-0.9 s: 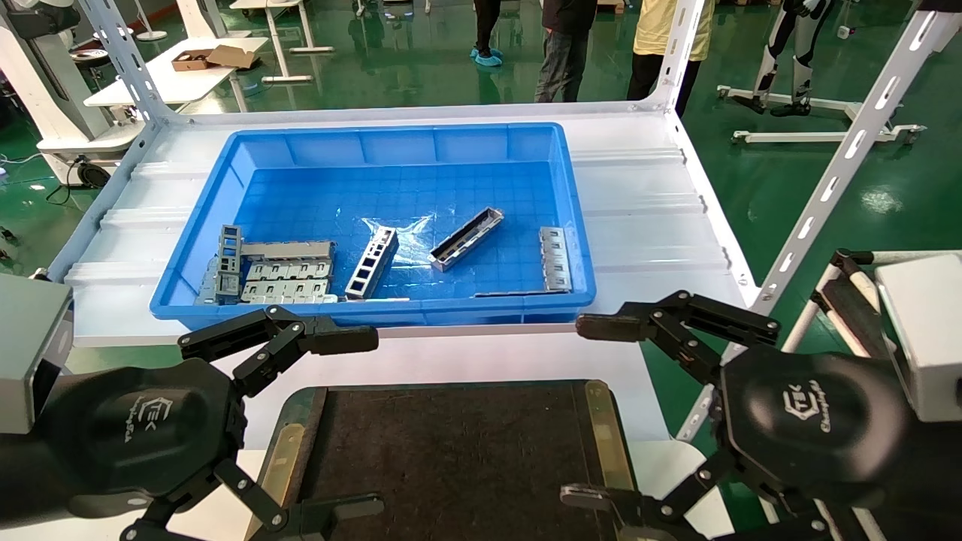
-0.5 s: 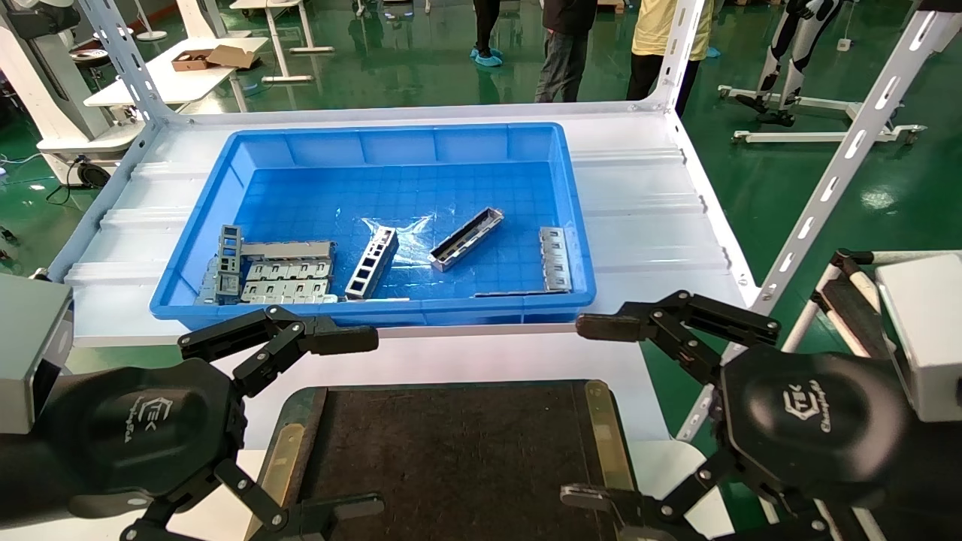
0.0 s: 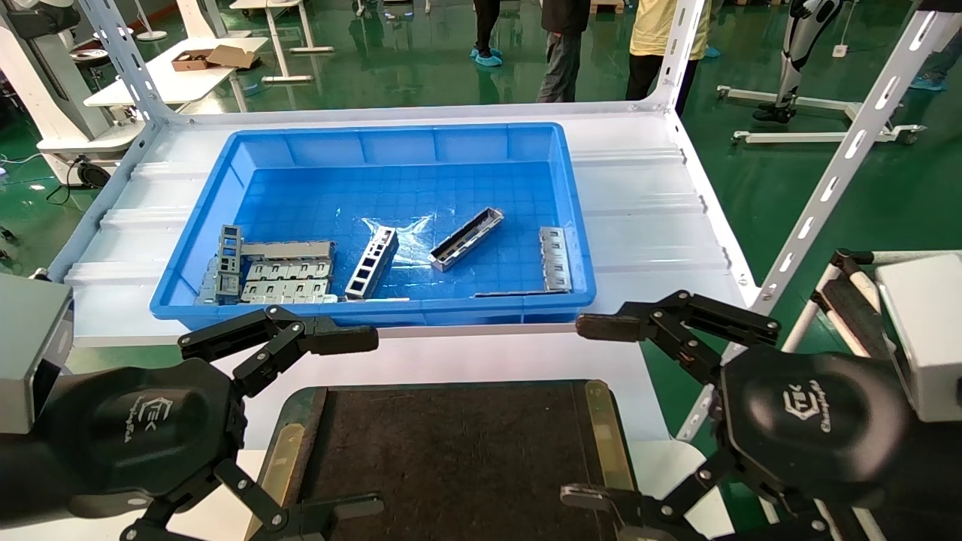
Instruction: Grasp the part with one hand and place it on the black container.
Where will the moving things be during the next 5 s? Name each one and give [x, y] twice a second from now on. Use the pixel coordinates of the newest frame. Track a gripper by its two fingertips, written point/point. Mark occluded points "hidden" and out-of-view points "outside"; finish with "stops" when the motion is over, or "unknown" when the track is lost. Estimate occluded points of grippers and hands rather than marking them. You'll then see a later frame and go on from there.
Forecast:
long metal bracket: [466, 239] [466, 239] [466, 239] [466, 239] [466, 239] [466, 239] [466, 239] [466, 239] [466, 239] [467, 228] [480, 185]
robot's left gripper: [357, 492]/[357, 357] [357, 492]/[357, 357] [367, 460]/[361, 336] [419, 367]/[395, 278] [474, 257]/[436, 201] [503, 209]/[461, 172] [491, 230]/[450, 197] [478, 247]/[439, 216] [470, 248]/[440, 226] [468, 237]/[454, 227] [479, 198]/[469, 190]
robot's right gripper: [577, 497]/[577, 325] [577, 497]/[577, 325] [577, 497]/[577, 325] [577, 496]/[577, 324] [577, 496]/[577, 324] [577, 496]/[577, 324] [577, 497]/[577, 324] [574, 491]/[574, 327] [558, 463]/[560, 345] [546, 424]/[547, 375] [544, 404]/[544, 393]

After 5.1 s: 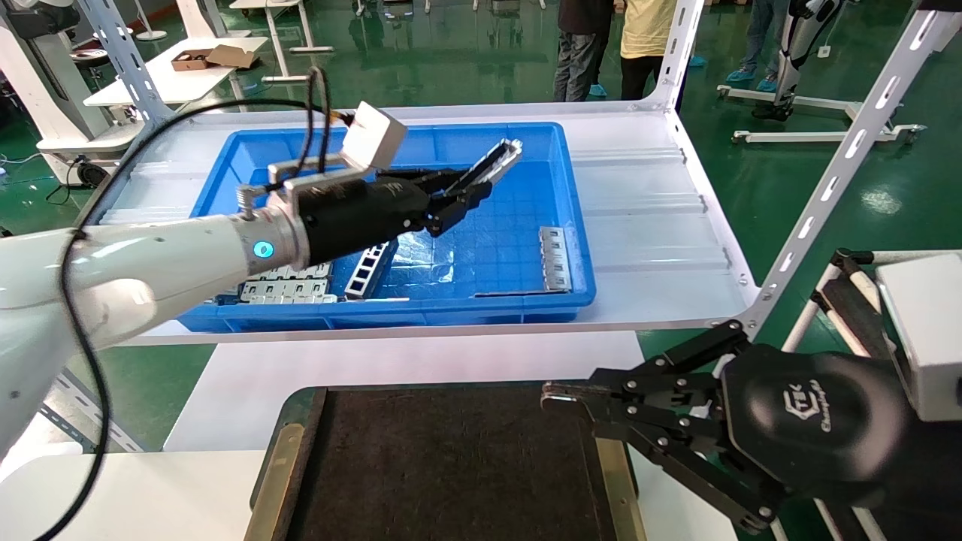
long metal bracket: [483, 174] [498, 203] [491, 374] [476, 478] [464, 478] [455, 452] stops
robot's left gripper: [482, 189]/[472, 180] [487, 228]/[478, 215] [484, 394]/[475, 378] [473, 496]/[463, 484] [466, 495]/[454, 489] [459, 468]/[448, 467] [458, 458]/[446, 458] [459, 462]/[447, 463] [465, 459]/[443, 460] [470, 455]/[430, 450] [472, 472]/[426, 450]
robot's right gripper: [544, 403]/[544, 394] [544, 403]/[544, 394] [544, 403]/[544, 394] [544, 403]/[544, 394] [544, 403]/[544, 394] [544, 403]/[544, 394] [544, 403]/[544, 394] [544, 404]/[544, 393] [546, 424]/[547, 374] [558, 465]/[561, 344] [573, 491]/[574, 328]

